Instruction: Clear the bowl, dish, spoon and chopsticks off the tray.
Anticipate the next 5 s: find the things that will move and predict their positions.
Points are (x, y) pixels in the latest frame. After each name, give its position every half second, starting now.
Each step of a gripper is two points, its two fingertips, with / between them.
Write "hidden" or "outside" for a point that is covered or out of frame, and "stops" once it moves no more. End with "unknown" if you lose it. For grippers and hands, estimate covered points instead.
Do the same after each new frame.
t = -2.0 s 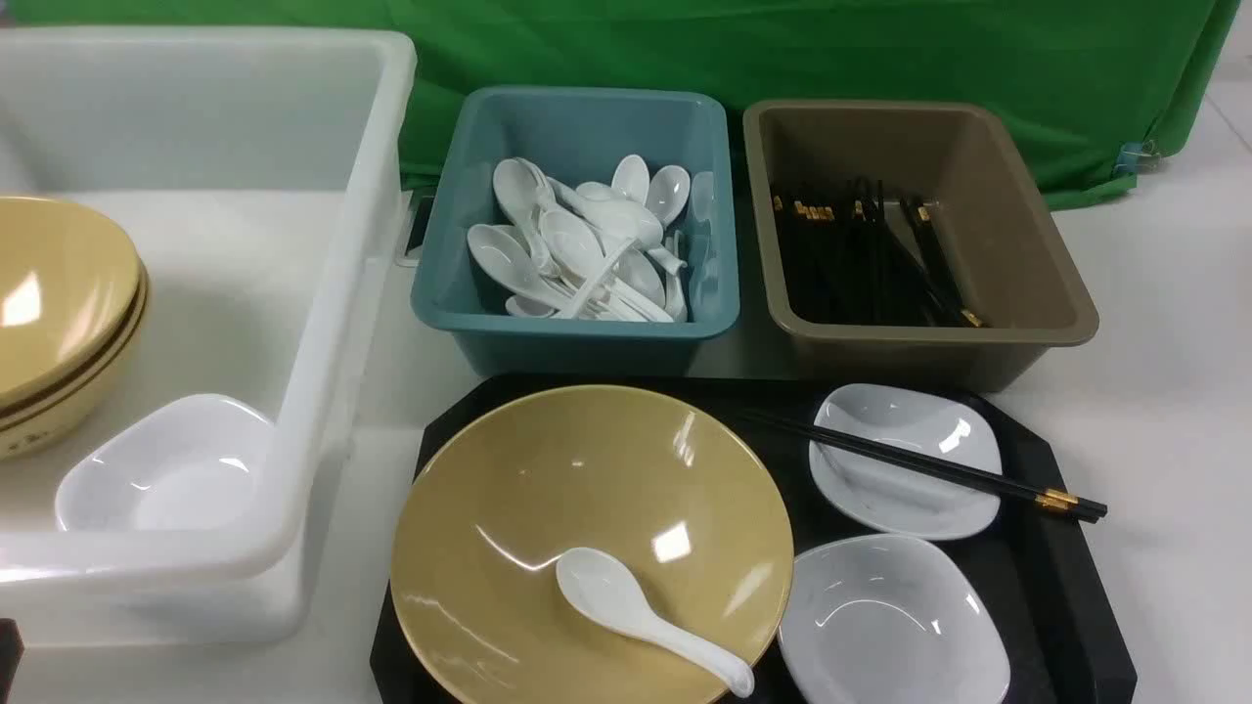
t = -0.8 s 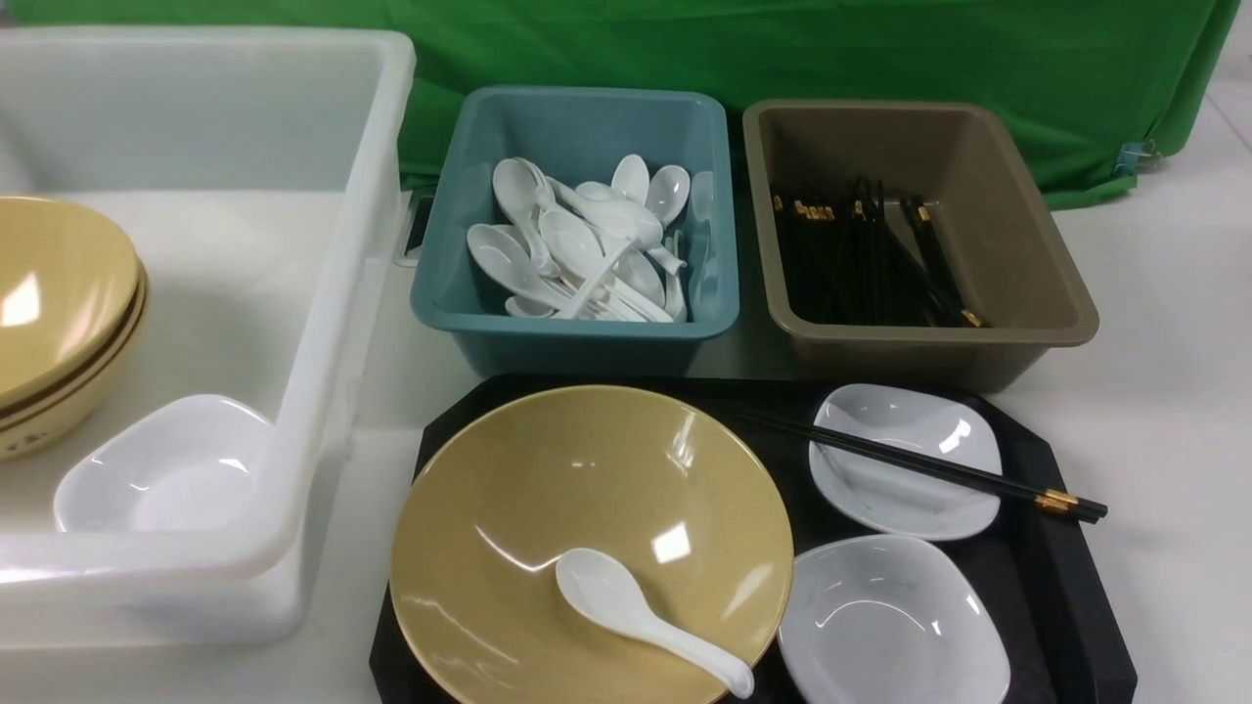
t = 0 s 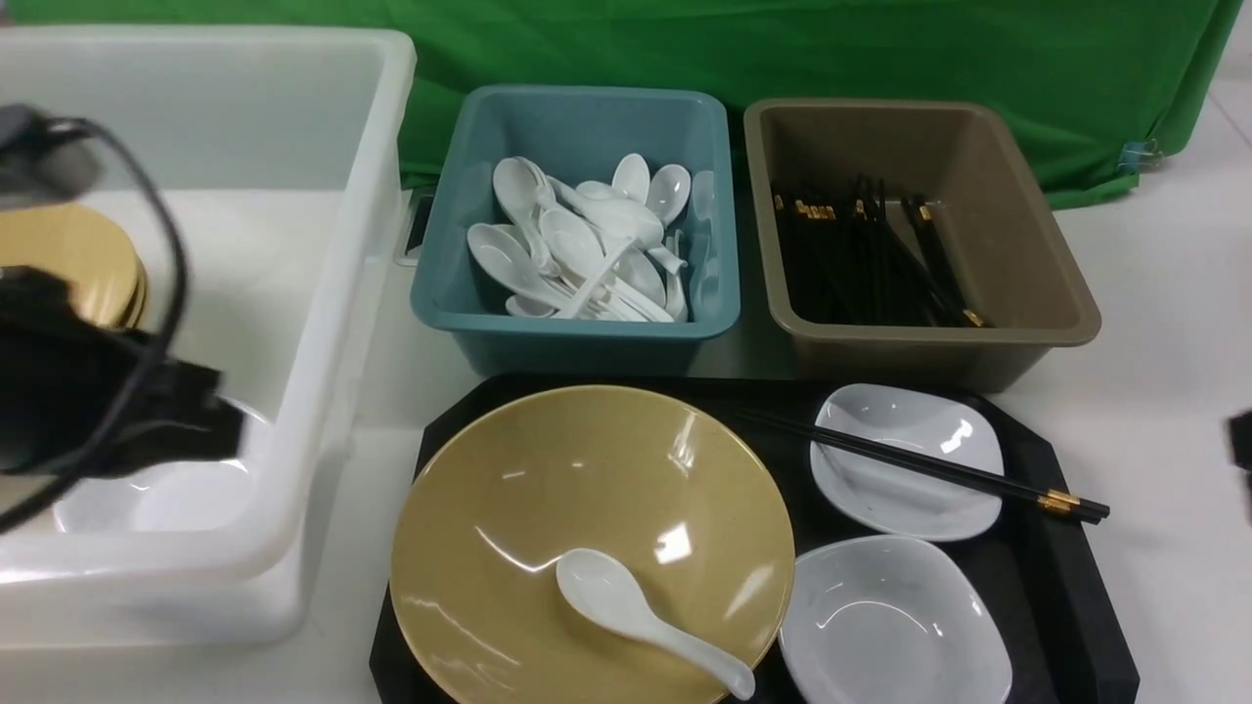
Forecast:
black chopsticks with gold bands: (923, 462) (923, 462) (923, 462) (937, 464) (970, 471) (968, 350) (953, 113) (894, 211) (881, 244) stops
robot's left gripper: (193, 428)/(195, 428) (585, 388)/(585, 388) (668, 401)/(669, 401) (660, 398)/(660, 398) (661, 392)/(661, 393) (678, 321)/(679, 321) (694, 137)/(695, 137) (685, 276)/(686, 276) (632, 488)/(644, 491) (635, 548)/(659, 629) (673, 570)/(679, 662)
robot's right gripper: outside (956, 419)/(959, 417) (872, 483)/(901, 435) (884, 493)/(890, 483) (918, 535)/(923, 526) (912, 406)/(920, 398) (906, 88)/(917, 86) (888, 213)/(936, 208) (1065, 128)/(1068, 127) (1079, 225)/(1082, 224) (1034, 269)/(1036, 268)

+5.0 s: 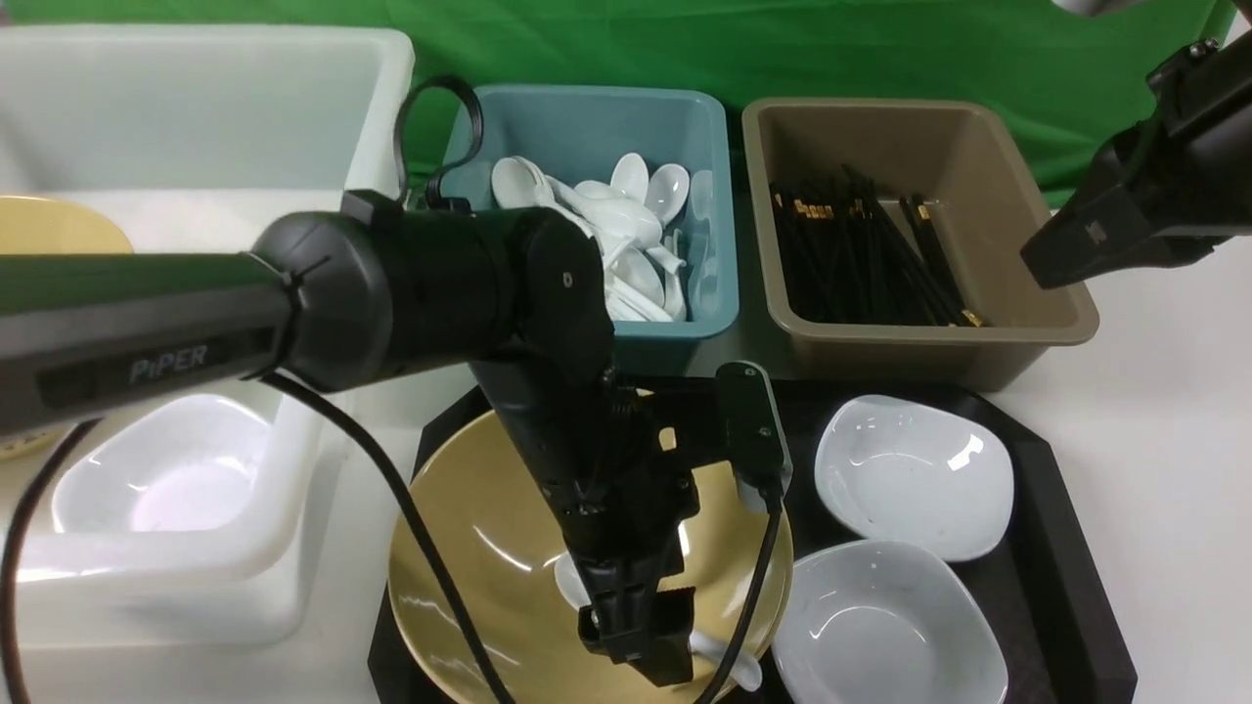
white soup spoon: (650, 618) (648, 571) (618, 166) (583, 82) (588, 253) (583, 276) stops
large tan bowl: (591, 550) (591, 550) (591, 550) (591, 550) (591, 550) (591, 550) (602, 545) (630, 535) (574, 418) (457, 231) (236, 195)
robot's left gripper: (673, 570)/(679, 662) (676, 594)/(676, 603) (652, 179)/(659, 183) (616, 32)/(624, 34) (571, 133)/(634, 152) (557, 379)/(559, 380) (488, 387)/(562, 425) (506, 439)/(533, 452) (503, 402)/(506, 403) (438, 276)/(442, 276) outside
robot's right gripper: (1034, 269)/(1036, 268) (1022, 266)/(1025, 264) (912, 239)/(915, 235) outside (884, 25)/(888, 22) (1025, 203)/(1029, 200) (933, 304)/(936, 301) (923, 315)/(926, 312) (922, 312)/(925, 309) (918, 201)/(921, 197) (356, 94)/(360, 89)

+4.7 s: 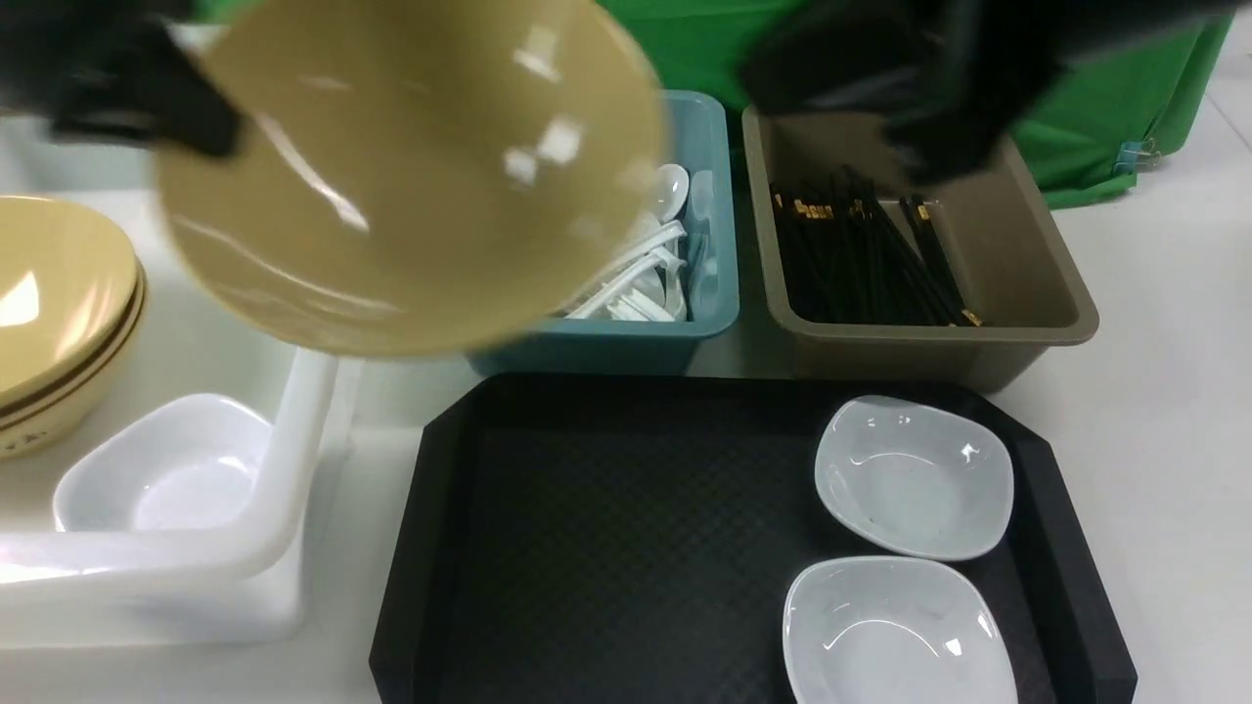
large tan bowl: (411, 156) (120, 221) (6, 266) (8, 280) stops
small white dish: (900, 645) (900, 645) (900, 645) (900, 645) (900, 645) (893, 638) (763, 579) (465, 463) (166, 346) (174, 424) (168, 465)
small white dish: (915, 479) (915, 479) (915, 479) (915, 479) (915, 479) hidden hidden hidden (919, 450) stops
robot's left gripper: (234, 148)/(238, 146) outside outside outside (380, 519)/(380, 519) (411, 534)/(411, 535) (436, 406)/(437, 406) outside outside outside outside
robot's right gripper: (744, 90)/(747, 84) (311, 143)/(315, 138) (452, 114)/(455, 109) (902, 274)/(914, 264) (768, 690)/(845, 616) outside/(823, 673) (782, 651)/(789, 645) (457, 219)/(464, 214) (139, 364)/(144, 360) (127, 408)/(140, 395) (215, 384)/(255, 341)

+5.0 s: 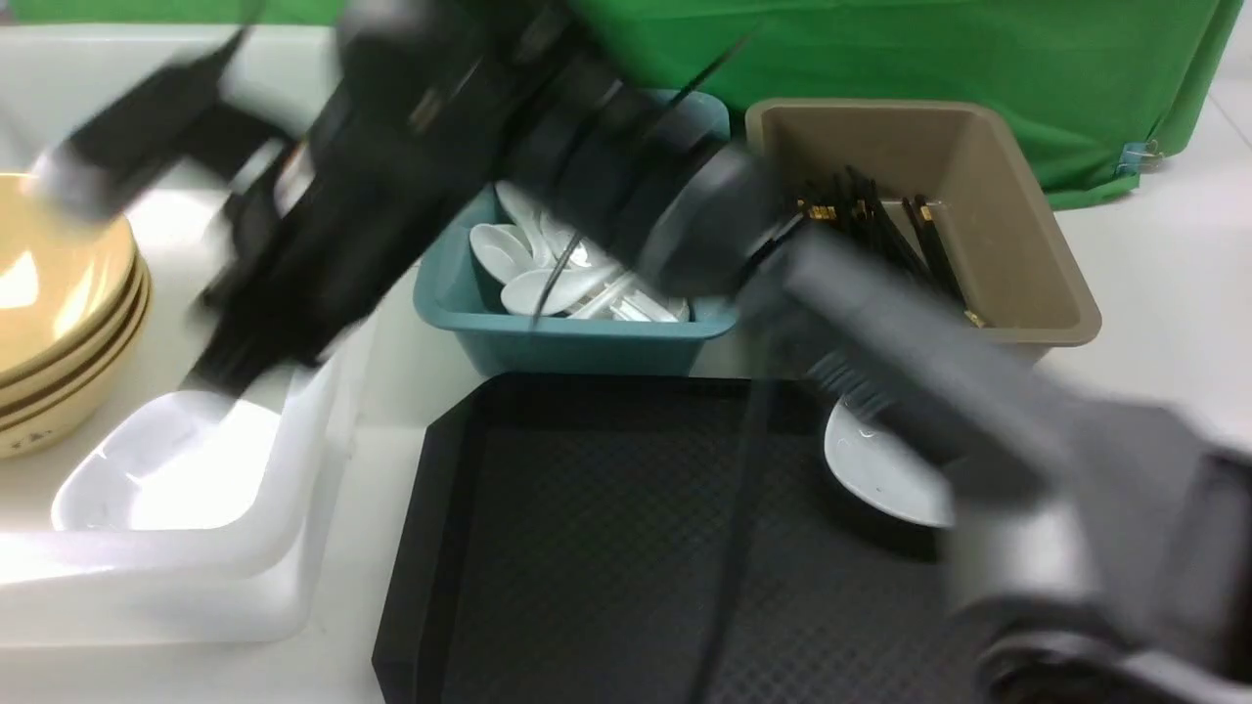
small white dish: (919, 450) (919, 450) (917, 456) (913, 472) (706, 322) (208, 296) (141, 393) (166, 459) stops
robot's left gripper: outside (447, 303)/(448, 304) (634, 344)/(636, 345) (629, 341)/(630, 342) (298, 186)/(301, 187) outside outside outside (150, 348)/(152, 348) (186, 559)/(188, 560) outside
robot's right gripper: (215, 384)/(255, 341) (900, 243)/(916, 231) (867, 536)/(923, 481) (868, 507)/(878, 496) (690, 357)/(694, 354) (96, 234)/(101, 229) (144, 429)/(157, 412) (169, 452)/(210, 405) outside outside outside

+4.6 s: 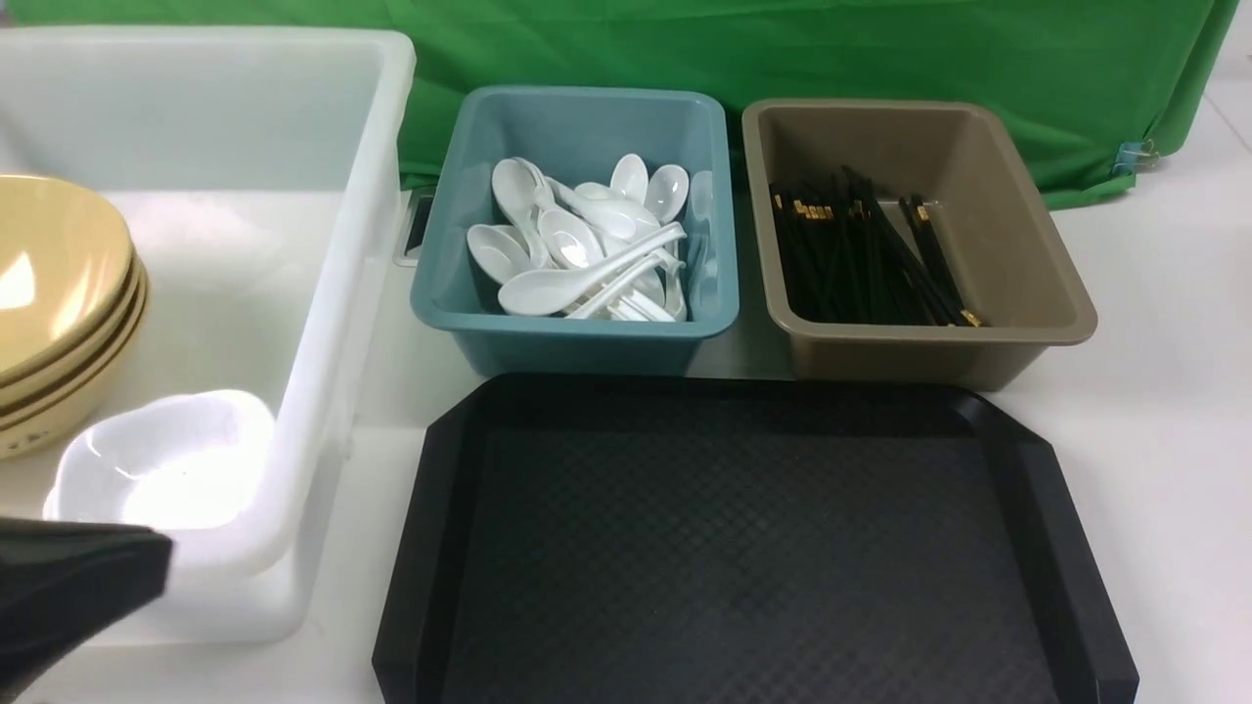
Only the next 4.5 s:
robot's left gripper: (141, 544)/(143, 545) outside outside outside (9, 635)/(12, 635) stops

